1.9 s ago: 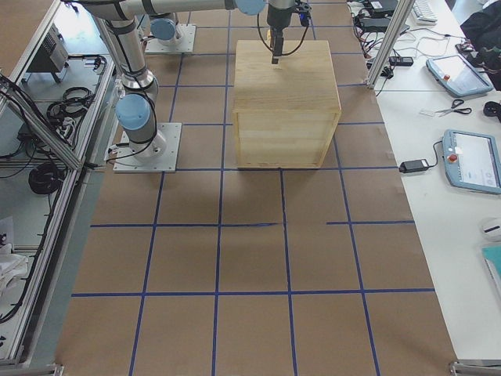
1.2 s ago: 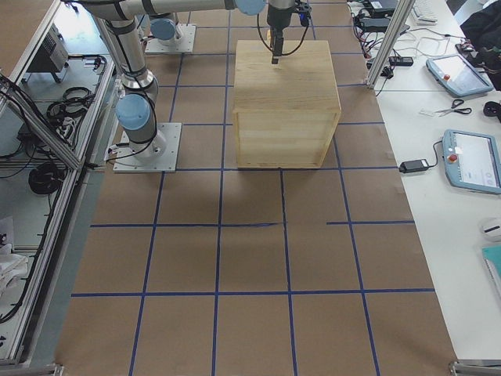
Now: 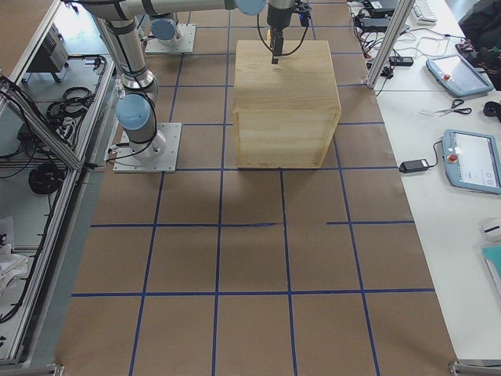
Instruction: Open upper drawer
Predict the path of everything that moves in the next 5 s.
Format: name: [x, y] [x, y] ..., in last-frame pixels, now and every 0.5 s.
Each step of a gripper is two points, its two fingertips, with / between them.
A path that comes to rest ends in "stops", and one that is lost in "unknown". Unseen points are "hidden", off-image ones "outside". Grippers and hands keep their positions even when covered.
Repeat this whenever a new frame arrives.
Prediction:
robot's left gripper: outside outside [283, 12]/[286, 18] [283, 31]/[286, 37] [282, 45]/[285, 50] [280, 49]/[283, 55] [280, 51]/[283, 57] [279, 52]/[282, 57] [279, 52]/[282, 58] [278, 48]/[281, 55] [279, 44]/[282, 51]

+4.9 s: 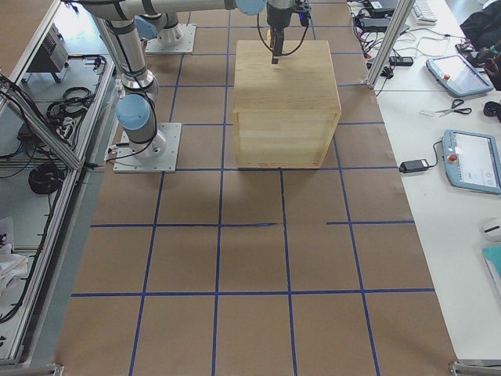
wooden upper drawer: hidden hidden [283, 74] [283, 70] [283, 66] [283, 64] stops
robot's left gripper: [279, 44]/[281, 52] [278, 43]/[281, 50] [278, 40]/[282, 49] [278, 36]/[282, 45] [277, 33]/[281, 43] [278, 27]/[281, 37] [278, 22]/[282, 31] [279, 17]/[283, 26] [278, 21]/[283, 29] stops

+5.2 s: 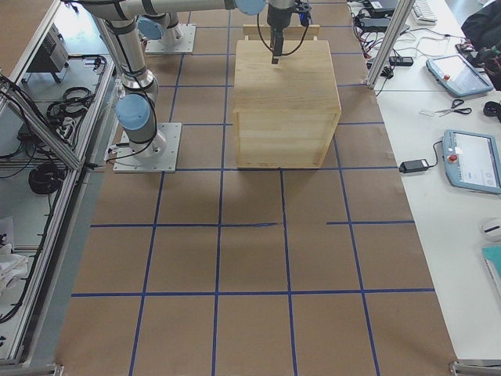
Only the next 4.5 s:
robot's left gripper: [279, 25]/[283, 32] [281, 28]/[285, 35] [282, 28]/[286, 36] [282, 27]/[286, 35] [282, 26]/[286, 34] [282, 24]/[286, 33] [281, 17]/[285, 26] outside/[286, 5] outside outside

